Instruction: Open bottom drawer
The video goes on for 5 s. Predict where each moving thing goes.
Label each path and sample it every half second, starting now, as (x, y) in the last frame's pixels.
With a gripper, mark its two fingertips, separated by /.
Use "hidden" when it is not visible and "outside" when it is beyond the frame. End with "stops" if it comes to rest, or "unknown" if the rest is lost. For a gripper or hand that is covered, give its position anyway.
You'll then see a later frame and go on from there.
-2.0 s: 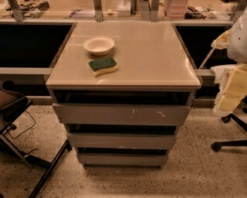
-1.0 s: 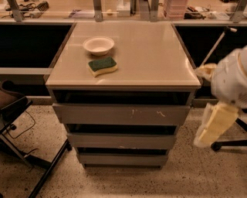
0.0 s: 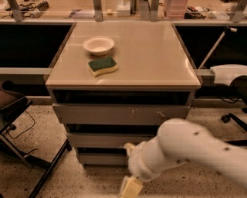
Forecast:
robot gripper: (125, 146)/(121, 196) (122, 159)/(119, 196) (120, 161)/(118, 196) (123, 159)/(120, 196) (131, 154)/(122, 192) (129, 160)/(121, 196) (131, 162)/(122, 196) (141, 162)/(128, 189) (144, 160)/(130, 185) (147, 157)/(132, 179) (151, 154)/(134, 176)

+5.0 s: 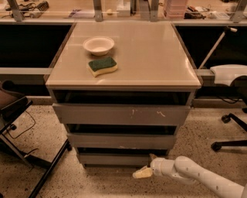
robot gripper: (151, 154)/(134, 176) (149, 151)/(131, 174) (147, 150)/(128, 172) (143, 150)/(125, 173) (142, 149)/(125, 172) (143, 149)/(125, 171) (140, 149)/(126, 167) (140, 149)/(126, 166) (139, 149)/(127, 162) (138, 150)/(127, 163) (136, 151)/(127, 164)

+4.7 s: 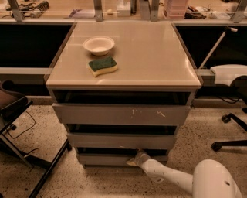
grey drawer: (122, 158) (122, 159) (122, 160) (122, 161) (122, 161) (122, 163) (122, 164) (122, 165) (122, 166) stops
robot gripper: (137, 150)/(127, 163) (136, 151)/(127, 165) (134, 153)/(127, 166) (133, 155)/(126, 169) (133, 156)/(126, 169) (133, 159)/(126, 172) (133, 162)/(125, 173) (133, 164)/(124, 175) (133, 166)/(124, 177) (133, 168)/(124, 178) (132, 169)/(123, 179)

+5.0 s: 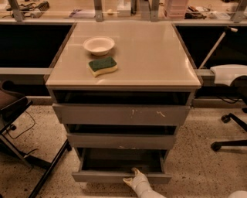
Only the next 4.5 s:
robot gripper: (132, 169)/(123, 179) (133, 170)/(124, 180) (133, 172)/(124, 182) (133, 172)/(124, 182) (133, 174)/(123, 184) (133, 177)/(124, 186) (134, 178)/(125, 187) stops

